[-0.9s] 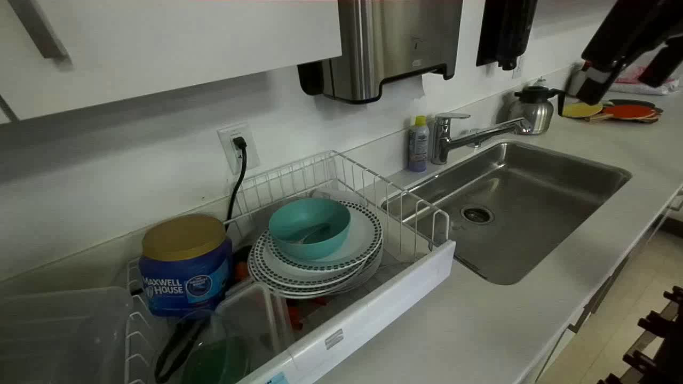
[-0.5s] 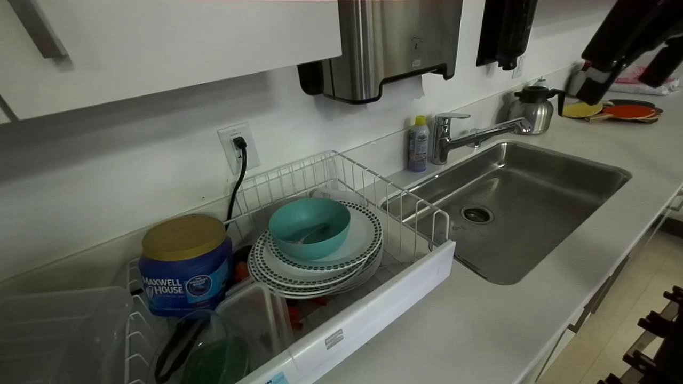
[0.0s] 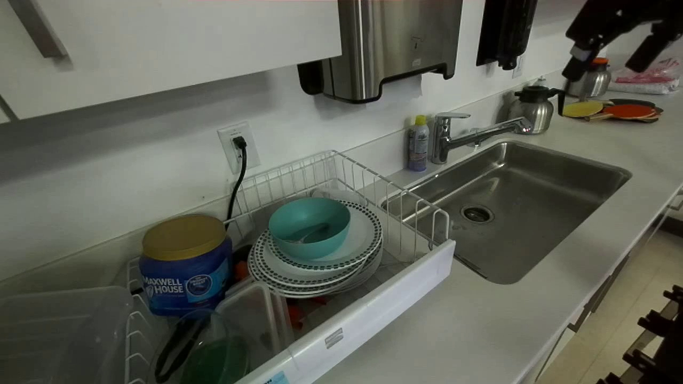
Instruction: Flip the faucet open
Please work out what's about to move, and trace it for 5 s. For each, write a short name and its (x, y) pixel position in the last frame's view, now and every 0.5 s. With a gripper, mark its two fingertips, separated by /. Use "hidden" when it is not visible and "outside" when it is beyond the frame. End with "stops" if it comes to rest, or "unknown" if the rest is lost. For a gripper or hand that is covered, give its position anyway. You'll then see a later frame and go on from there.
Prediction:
gripper: (627, 69)/(570, 78) (592, 74)/(541, 70) (592, 101)/(541, 96) (589, 116)/(540, 105) (563, 149)/(523, 132) (531, 169)/(504, 147) (520, 175)/(496, 153) (509, 167)/(493, 142) (501, 161)/(494, 133) (498, 147)/(497, 118) (498, 149)/(497, 120)

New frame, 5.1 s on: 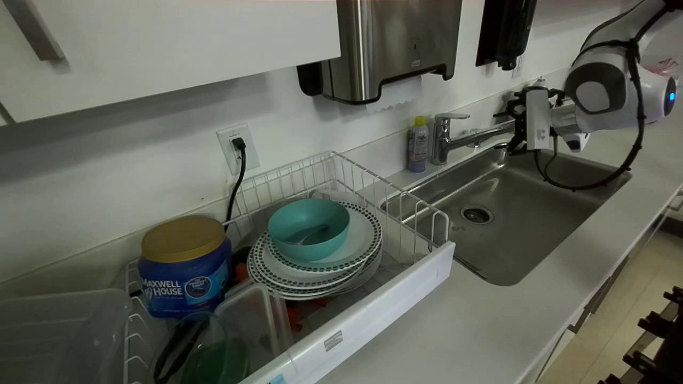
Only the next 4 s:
gripper: (498, 149)/(496, 120) (489, 132)/(488, 102) (484, 125)/(483, 96) (480, 124)/(478, 96) (469, 132)/(465, 105) (471, 128)/(467, 101) (471, 123)/(468, 96) (468, 125)/(463, 99) (464, 119)/(461, 106)

